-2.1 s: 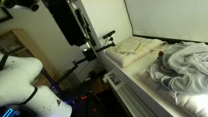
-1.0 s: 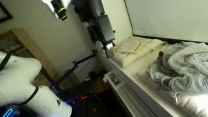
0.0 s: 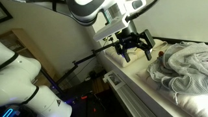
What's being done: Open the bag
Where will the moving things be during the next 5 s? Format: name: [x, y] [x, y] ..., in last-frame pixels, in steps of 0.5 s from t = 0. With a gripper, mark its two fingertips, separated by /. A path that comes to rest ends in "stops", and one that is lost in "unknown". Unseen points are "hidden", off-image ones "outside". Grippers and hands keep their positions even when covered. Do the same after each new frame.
gripper: [150, 59]/[130, 61] [151, 62]/[130, 64] [155, 80]/[134, 79] [165, 77]/[144, 82] [170, 72]/[152, 82] [170, 72]/[151, 82] [160, 76]/[143, 84] [152, 69]/[138, 78] [148, 54]/[137, 64] [156, 33]/[146, 47] [169, 30]/[158, 46]

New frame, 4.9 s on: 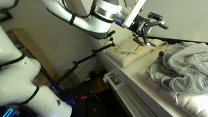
grey mesh bag: [184, 68] [184, 68] [184, 68] [184, 68] [183, 68] [182, 67] [181, 67] [180, 66] [179, 66] stops
red-brown and teal toy: [163, 58] [163, 58] hidden hidden [171, 57] [170, 57] [168, 57] [166, 57] [163, 57] [162, 57] [161, 57]
gripper: [166, 29]/[155, 45] [178, 37]/[164, 54] [177, 57]/[162, 69] [174, 60]/[161, 71] [171, 61]/[165, 68] [168, 63]/[166, 66] [163, 60]/[157, 66] [164, 58]/[152, 68] [155, 57]/[143, 66] [151, 56]/[142, 63] [152, 61]/[149, 63]

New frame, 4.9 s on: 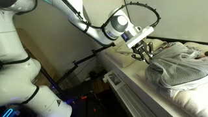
grey mesh bag: [178, 66] [178, 66] [178, 65] [181, 61] [186, 57] [188, 61] [185, 71] stops
red-brown and teal toy: [161, 57] [161, 57] [161, 58] [161, 58] [162, 57] [164, 58] [164, 60] [163, 60] stops
gripper: [152, 61]/[148, 63] [150, 61]/[150, 62] [153, 47]/[152, 48] [170, 29]/[170, 29] outside outside [176, 44]/[174, 46] [156, 59]/[147, 65] [156, 64]/[146, 71] [156, 65]/[153, 68] [156, 61]/[156, 61]

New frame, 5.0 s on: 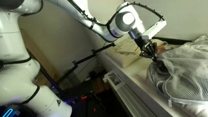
gripper: [156, 61]/[156, 61] [172, 39]/[172, 39] outside outside outside [175, 45]/[161, 57] [170, 46]/[157, 57] [161, 59]/[148, 68] [159, 61]/[147, 70] [155, 52]/[145, 61] [162, 39]/[151, 50]

